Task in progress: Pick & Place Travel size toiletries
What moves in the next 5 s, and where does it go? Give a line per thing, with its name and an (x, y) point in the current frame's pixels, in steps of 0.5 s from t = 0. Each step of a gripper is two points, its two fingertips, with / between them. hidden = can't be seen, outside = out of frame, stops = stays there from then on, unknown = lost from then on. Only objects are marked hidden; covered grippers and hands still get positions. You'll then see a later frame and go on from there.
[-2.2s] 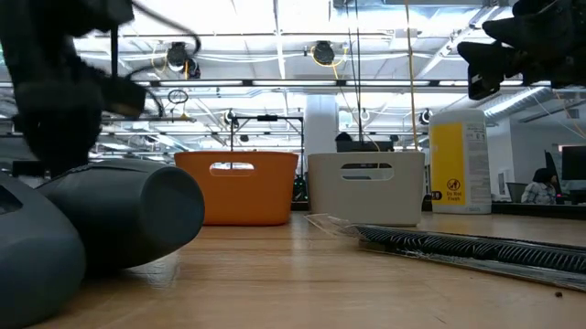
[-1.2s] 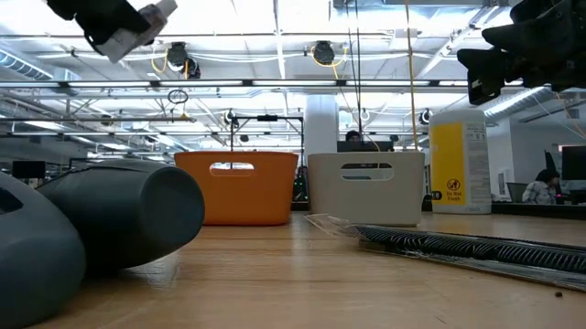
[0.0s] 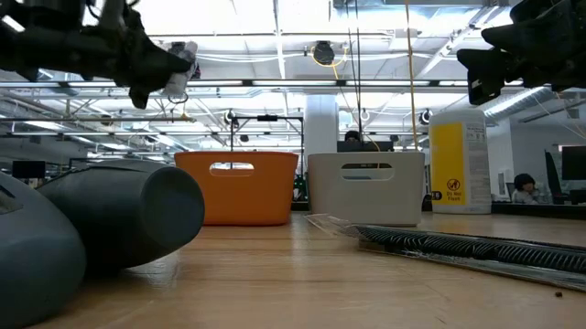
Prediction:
small white bottle: (180, 70) (196, 95) (212, 120) (235, 133) hidden hidden hidden hidden hidden hidden hidden
robot's left gripper: (193, 73)/(193, 66) (197, 98)/(199, 92) (219, 123)/(223, 120) (241, 137)/(246, 135) (242, 172)/(247, 171) (242, 176)/(247, 175) (244, 176)/(249, 175) (239, 173)/(251, 171) (242, 110)/(251, 104) (214, 51)/(214, 40) (170, 55)/(167, 42)
robot's right gripper: (482, 50)/(461, 66) (482, 50)/(461, 66) (482, 50)/(460, 66) (482, 50)/(460, 66) (482, 50)/(461, 66) (482, 50)/(461, 66) (482, 50)/(461, 66) (482, 50)/(461, 66) (482, 50)/(461, 66) (464, 64)/(450, 77) (469, 61)/(456, 73)

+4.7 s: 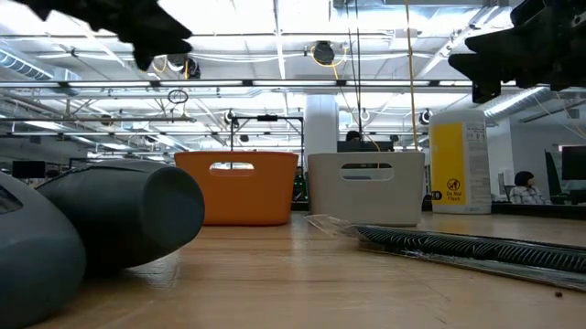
robot's left gripper: (193, 49)/(192, 37) (163, 66)/(160, 53) (128, 133)/(127, 122) (113, 135)/(113, 134) (76, 204)/(84, 203) (58, 232)/(70, 237) (66, 232)/(69, 238) (72, 234)/(76, 238) (70, 235)/(72, 238) (68, 236)/(70, 238) (71, 226)/(71, 228)
robot's right gripper: (466, 57)/(452, 70) (472, 63)/(459, 75) (472, 67)/(459, 79) stops

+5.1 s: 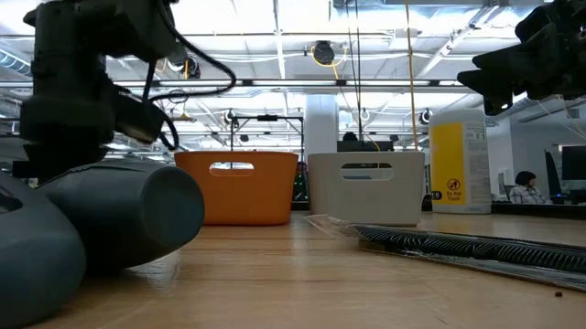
white toiletry tube: hidden hidden hidden hidden hidden (81, 168) (130, 89) (148, 43) (157, 61) (174, 69) (180, 77)
robot's left gripper: (74, 219)/(74, 220) (93, 196)/(95, 195) (72, 207)/(74, 206) (69, 227)/(73, 226) (78, 225)/(78, 225) (104, 186)/(104, 186) (151, 91)/(151, 90) (162, 46)/(162, 46) (171, 58)/(171, 57) (187, 67)/(187, 67) (193, 87)/(193, 86)

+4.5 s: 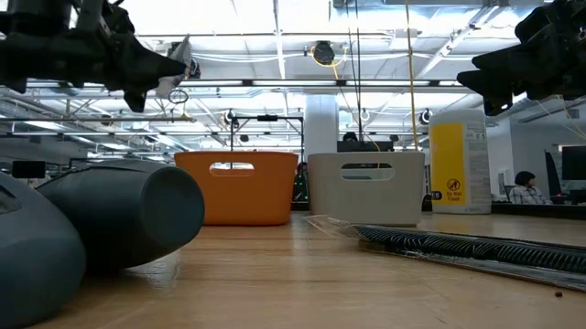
white toiletry tube: (174, 69) (180, 77) (187, 84) (216, 111) (245, 137) hidden hidden hidden hidden hidden hidden
robot's left gripper: (187, 67)/(187, 67) (193, 87)/(193, 86) (197, 85)/(197, 84) (218, 97)/(218, 97) (251, 140)/(252, 139) (254, 176)/(254, 176) (256, 175)/(256, 175) (253, 176)/(260, 174) (249, 136)/(256, 132) (210, 71)/(213, 61) (152, 57)/(151, 38)

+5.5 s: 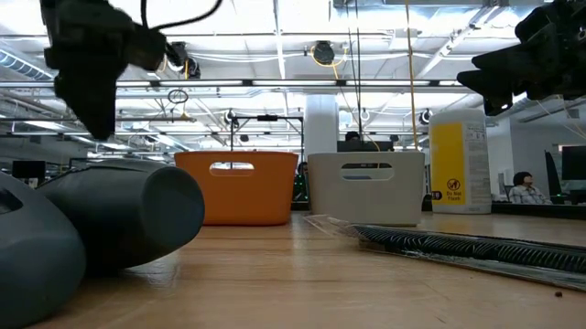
small white toothpaste tube: hidden hidden hidden hidden hidden (163, 44) (156, 80) (154, 97) (155, 106) (150, 103) (146, 88)
robot's left gripper: (111, 140)/(116, 133) (126, 195)/(131, 190) (109, 225)/(114, 224) (103, 226)/(104, 230) (113, 206)/(112, 206) (175, 75)/(175, 74) (171, 83)/(171, 83) (173, 110)/(173, 109) (174, 105)/(174, 105) (160, 109)/(161, 108) (155, 87)/(155, 86)

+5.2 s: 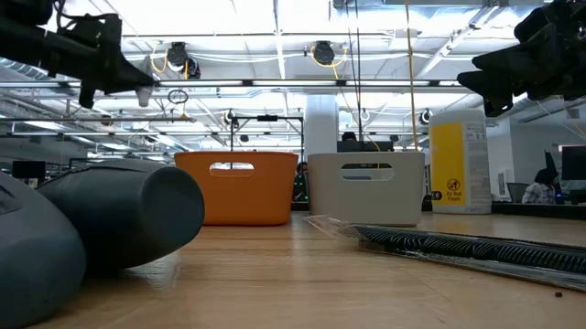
small white toothpaste tube: (146, 81) (160, 102) (186, 100) (214, 118) (229, 145) hidden hidden hidden hidden hidden hidden
robot's left gripper: (154, 84)/(154, 84) (170, 112)/(170, 111) (190, 103)/(190, 103) (221, 116)/(222, 115) (229, 154)/(230, 154) (234, 166)/(235, 166) (233, 166)/(236, 166) (227, 167)/(236, 167) (231, 120)/(236, 115) (215, 18)/outside outside

